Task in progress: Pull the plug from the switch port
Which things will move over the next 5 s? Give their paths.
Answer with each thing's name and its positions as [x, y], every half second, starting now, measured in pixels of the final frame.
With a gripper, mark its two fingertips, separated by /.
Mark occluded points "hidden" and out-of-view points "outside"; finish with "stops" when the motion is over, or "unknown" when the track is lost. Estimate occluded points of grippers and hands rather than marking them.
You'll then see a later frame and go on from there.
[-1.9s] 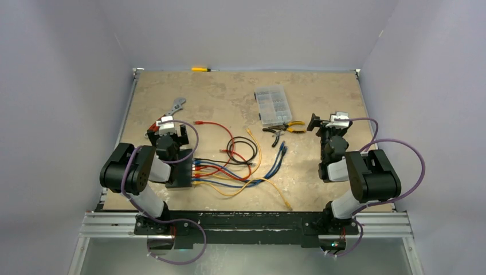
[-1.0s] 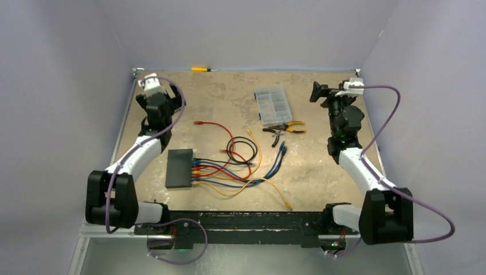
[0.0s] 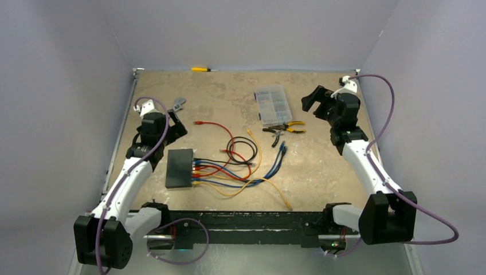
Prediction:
black network switch: [180, 168] [180, 168] [184, 169] [193, 170] [204, 172] [204, 172] [204, 172] [205, 168] [208, 160] stops
blue ethernet cable: [247, 171] [247, 171] [249, 173] [257, 178] [268, 182] [268, 182] [268, 182] [269, 180] [271, 175] stops
blue ethernet cable: [248, 177] [248, 177] [250, 180] [257, 185] [267, 190] [267, 190] [267, 190] [269, 187] [271, 181] stops
coiled black cable: [238, 153] [238, 153] [240, 155] [248, 160] [259, 166] [259, 166] [259, 166] [260, 164] [261, 161] stops
long red ethernet cable: [221, 147] [221, 147] [224, 150] [234, 155] [248, 159] [248, 159] [248, 159] [248, 156] [248, 149] stops
short red ethernet cable: [230, 167] [230, 167] [233, 170] [242, 176] [252, 182] [252, 182] [252, 182] [252, 179] [252, 173] stops
yellow ethernet cable: [246, 189] [246, 189] [249, 192] [257, 199] [266, 207] [266, 207] [266, 207] [267, 205] [270, 200] stops
yellow ethernet cable: [241, 163] [241, 163] [243, 165] [251, 170] [262, 175] [262, 175] [262, 175] [263, 173] [266, 168] stops
robot's left gripper: [163, 136]/[183, 125] [164, 156]/[183, 144] [169, 163]/[185, 149] [189, 155]/[202, 144] [186, 159]/[202, 149] [187, 167]/[202, 158] [195, 164]/[208, 155] [196, 159]/[208, 151] [200, 152]/[210, 144] [198, 156]/[210, 147] [200, 157]/[210, 150]
robot's right gripper: [303, 99]/[322, 105] [282, 122]/[296, 127] [262, 126]/[277, 128] [262, 126]/[277, 128] [242, 139]/[256, 136] [220, 166]/[230, 160] [221, 166]/[228, 161] [220, 162]/[227, 158] [224, 151]/[230, 148] [231, 148]/[240, 145] [231, 152]/[238, 149]

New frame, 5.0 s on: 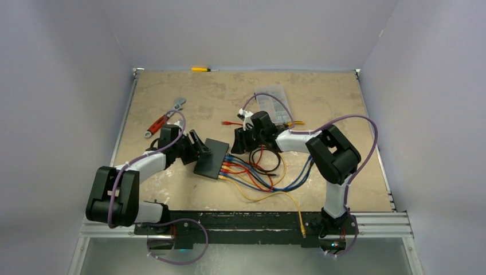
robot's left gripper: [200, 157]/[210, 150] [197, 164]/[208, 157] [194, 166]/[205, 158] [193, 159]/[206, 152] [197, 154]/[210, 148] [196, 154]/[208, 148] [196, 155]/[208, 150] stops
robot's right gripper: [231, 152]/[238, 149] [227, 156]/[233, 153] [218, 156]/[226, 153] [233, 151]/[244, 148] [233, 155]/[241, 153] [218, 156]/[224, 154] [223, 157]/[229, 155] [230, 157]/[236, 155] [227, 154]/[232, 153] stops

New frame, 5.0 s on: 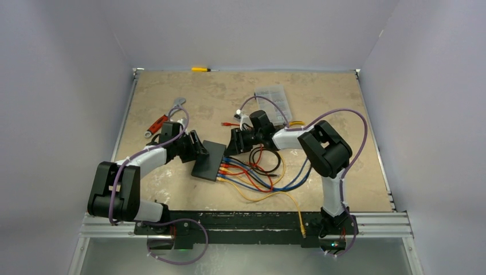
robot's left gripper: [199, 157]/[208, 152] [199, 157]/[208, 152] [200, 157]/[209, 152] [200, 157]/[209, 152] [200, 156]/[209, 152] [198, 157]/[203, 154] [200, 156]/[205, 153] [202, 156]/[206, 153] [197, 157]/[202, 154] [195, 156]/[209, 152] [216, 156]/[232, 158]

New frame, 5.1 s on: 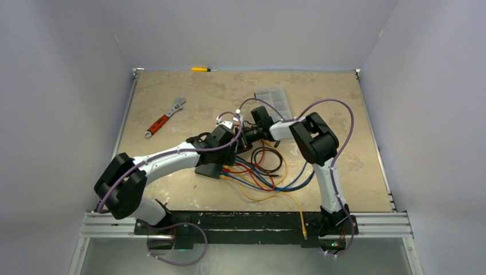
robot's left gripper: [217, 157]/[233, 160] [211, 158]/[225, 161] [215, 159]/[224, 160] [213, 157]/[224, 159] [213, 157]/[223, 158] [214, 157]/[224, 158] [217, 155]/[226, 156] [213, 149]/[219, 149] [206, 153]/[222, 155] [209, 157]/[225, 161] [210, 159]/[220, 161]

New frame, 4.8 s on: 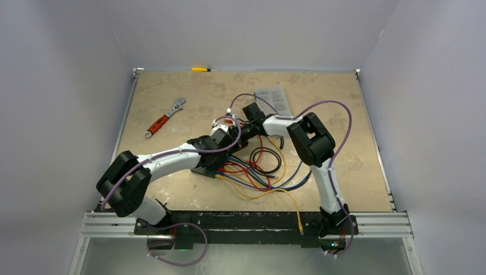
robot's left gripper: [208, 159]/[220, 161] [215, 158]/[220, 158] [217, 154]/[221, 155] [219, 154]/[224, 154] [221, 153]/[225, 153] [224, 152]/[228, 152] [215, 154]/[226, 154] [207, 157]/[221, 157] stops
robot's right gripper: [225, 155]/[226, 155] [226, 156]/[226, 156] [227, 155]/[227, 155] [231, 155]/[231, 155] [233, 155]/[233, 154] [235, 154]/[236, 154] [237, 154]/[240, 154] [225, 150]/[227, 150] [222, 150]/[228, 148] [241, 146]/[247, 143] [244, 159]/[247, 158]

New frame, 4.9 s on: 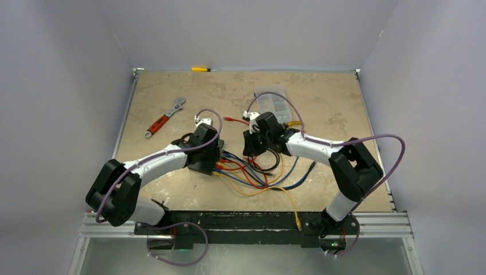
black network switch: [207, 155] [207, 155] [207, 155] [207, 155] [209, 154] [212, 154] [213, 152] [216, 149] [219, 147] [222, 146] [223, 144]
long red ethernet cable: [248, 144] [248, 144] [248, 144] [249, 144] [250, 145] [252, 146] [253, 146] [255, 146] [256, 146] [257, 150] [257, 153]
yellow ethernet cable: [264, 194] [264, 194] [264, 194] [264, 194] [264, 195] [264, 197] [264, 198] [262, 197] [260, 197] [253, 199] [248, 200]
robot's left gripper: [204, 156]/[218, 155] [204, 156]/[218, 155] [205, 156]/[218, 155] [204, 156]/[218, 155] [205, 155]/[219, 154] [209, 154]/[222, 152] [208, 153]/[221, 151] [209, 150]/[221, 147] [212, 149]/[223, 146] [213, 148]/[223, 145] [214, 145]/[225, 142]
robot's right gripper: [244, 153]/[247, 152] [243, 162]/[246, 160] [246, 166]/[250, 164] [249, 168]/[249, 168] [250, 161]/[250, 161] [254, 162]/[254, 162] [256, 165]/[256, 165] [257, 166]/[257, 166] [256, 163]/[256, 163] [252, 163]/[252, 163] [251, 158]/[252, 158]

